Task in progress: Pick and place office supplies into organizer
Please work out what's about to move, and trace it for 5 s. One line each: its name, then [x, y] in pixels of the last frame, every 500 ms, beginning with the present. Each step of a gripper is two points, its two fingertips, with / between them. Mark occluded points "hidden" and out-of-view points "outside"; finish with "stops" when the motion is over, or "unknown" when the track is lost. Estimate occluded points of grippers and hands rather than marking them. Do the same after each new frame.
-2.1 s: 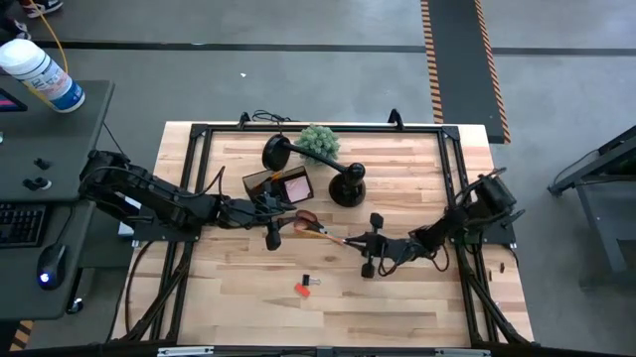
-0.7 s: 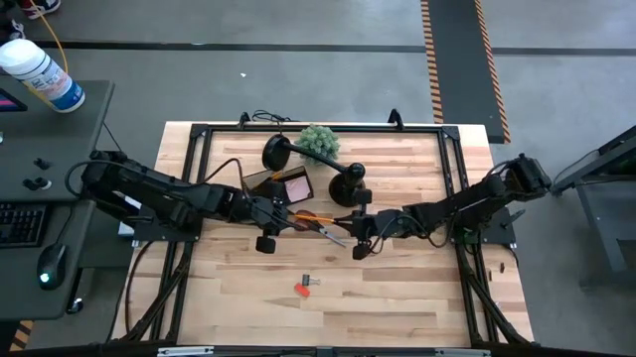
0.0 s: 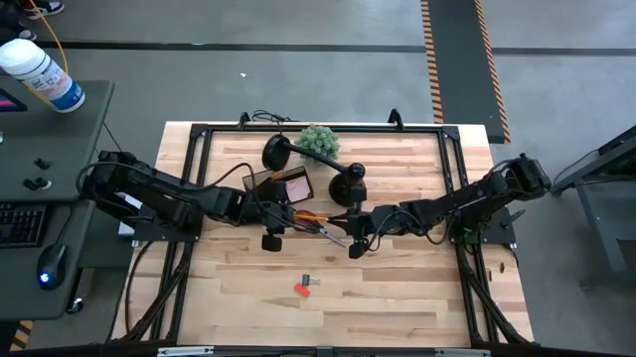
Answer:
orange pencil: [313, 218] [313, 218] [313, 218] [296, 202] [278, 172] [265, 166] [258, 167] [254, 167] [257, 167] [261, 167] [265, 168]
robot's left gripper: [296, 211]/[295, 219] [298, 212]/[298, 220] [298, 215]/[298, 216] [292, 200]/[292, 200] [272, 175]/[272, 175] [264, 174]/[264, 174] [255, 174]/[255, 174] [255, 174]/[255, 174] [257, 174]/[258, 175] [261, 172]/[263, 174] [269, 182]/[270, 185]

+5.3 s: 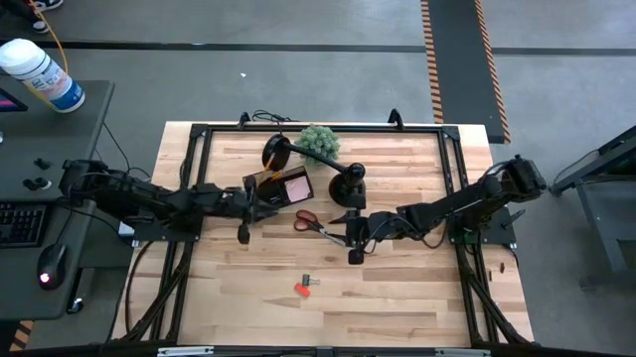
red-handled scissors: [316, 227] [316, 227] [316, 227] [316, 227] [316, 227] [317, 228] [316, 230] [312, 230] [309, 220] [310, 197] [298, 187]
robot's left gripper: [278, 209]/[278, 212] [282, 220]/[281, 222] [285, 222]/[284, 225] [284, 222]/[284, 225] [284, 222]/[284, 225] [284, 222]/[284, 225] [284, 222]/[284, 225] [284, 220]/[284, 223] [282, 220]/[282, 222] [287, 205]/[287, 208] [286, 188]/[287, 191]
robot's right gripper: [327, 234]/[328, 224] [307, 227]/[308, 219] [305, 222]/[306, 213] [302, 221]/[303, 213] [305, 214]/[307, 206] [305, 217]/[307, 211] [305, 218]/[305, 217] [299, 219]/[299, 218] [311, 205]/[311, 204] [314, 181]/[314, 180] [304, 173]/[305, 172]

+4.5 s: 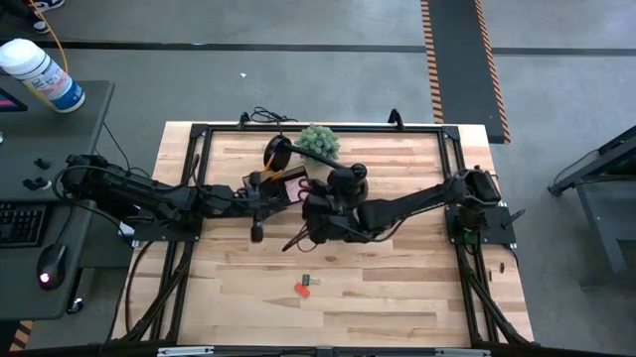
red-handled scissors: [310, 197] [298, 187] [292, 183] [291, 182] [290, 181] [289, 181] [288, 181] [286, 178] [277, 173] [265, 172] [254, 170]
robot's left gripper: [287, 205]/[287, 208] [286, 188]/[287, 191] [282, 183]/[283, 186] [279, 182]/[280, 184] [276, 174]/[280, 184] [277, 175]/[281, 184] [278, 177]/[279, 178] [277, 175]/[277, 176] [267, 168]/[267, 168] [238, 160]/[238, 160] [239, 170]/[239, 170]
robot's right gripper: [314, 181]/[314, 180] [304, 173]/[305, 172] [297, 164]/[298, 163] [294, 165]/[294, 164] [292, 166]/[292, 166] [287, 168]/[288, 167] [288, 169]/[288, 168] [291, 174]/[295, 164] [320, 180]/[326, 167] [329, 179]/[334, 169] [330, 177]/[334, 168]

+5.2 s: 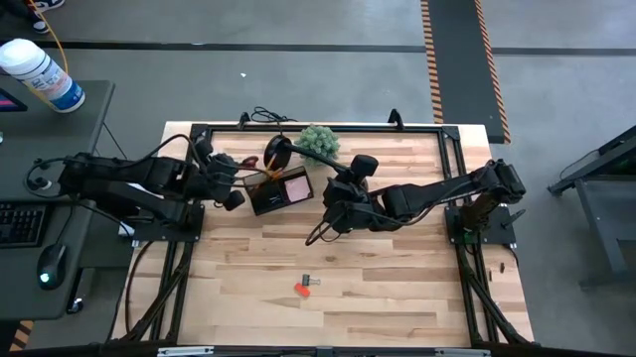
red-handled scissors: [249, 170] [248, 171] [248, 175] [252, 178] [255, 179] [259, 181] [262, 182] [264, 183] [267, 184] stops
robot's left gripper: [239, 166]/[239, 167] [235, 162]/[235, 162] [233, 170]/[233, 170] [238, 174]/[238, 174] [242, 175]/[242, 175] [244, 176]/[245, 178] [246, 177]/[248, 180] [247, 179]/[248, 182] [249, 175]/[252, 183] [247, 164]/[252, 174] [249, 168]/[253, 174]

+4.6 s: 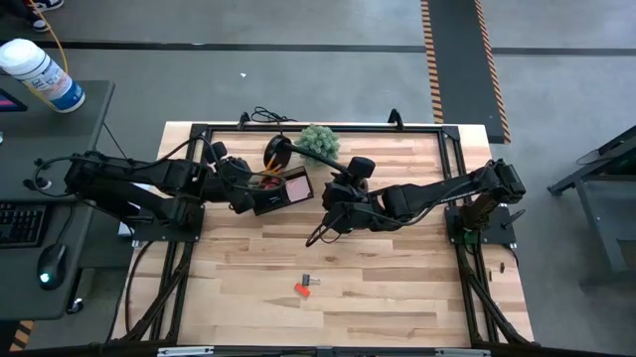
black binder clip: [309, 281] [309, 281] [309, 281] [309, 281] [309, 281] [309, 281] [309, 281] [309, 278] [304, 270] [292, 240] [276, 209]
robot's left gripper: [247, 165]/[251, 173] [254, 176]/[257, 183] [269, 214]/[269, 221] [271, 235]/[271, 242] [272, 237]/[272, 244] [272, 237]/[272, 244] [272, 237]/[272, 244] [272, 237]/[272, 244] [271, 237]/[271, 244] [269, 240]/[269, 247] [266, 246]/[265, 253]
robot's right gripper: [327, 182]/[331, 173] [331, 187]/[335, 178] [338, 220]/[342, 212] [323, 261]/[323, 251] [309, 281]/[310, 271] [310, 280]/[311, 270] [312, 279]/[313, 270] [313, 278]/[313, 278] [308, 269]/[308, 269] [299, 238]/[299, 238] [278, 211]/[278, 211]

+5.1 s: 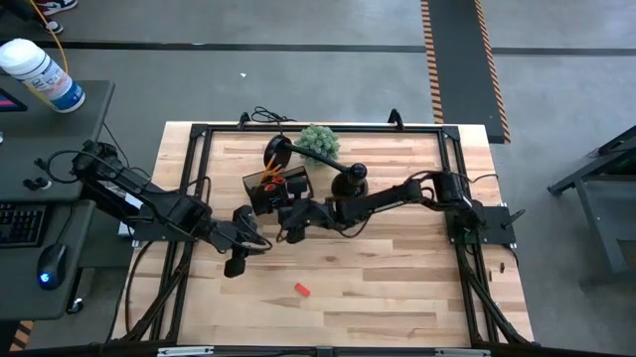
robot's left gripper: [265, 246]/[264, 253] [263, 242]/[262, 249] [263, 241]/[262, 248] [263, 241]/[263, 248] [264, 241]/[263, 248] [264, 241]/[263, 248] [264, 241]/[263, 248] [263, 241]/[262, 248] [283, 271]/[279, 278] [295, 284]/[292, 291] [304, 289]/[301, 295]
robot's right gripper: [276, 207]/[276, 207] [267, 201]/[267, 201] [266, 200]/[266, 200] [264, 203]/[264, 203] [266, 198]/[266, 198] [267, 200]/[267, 199] [266, 209]/[266, 203] [289, 241]/[290, 235] [326, 262]/[329, 256] stops

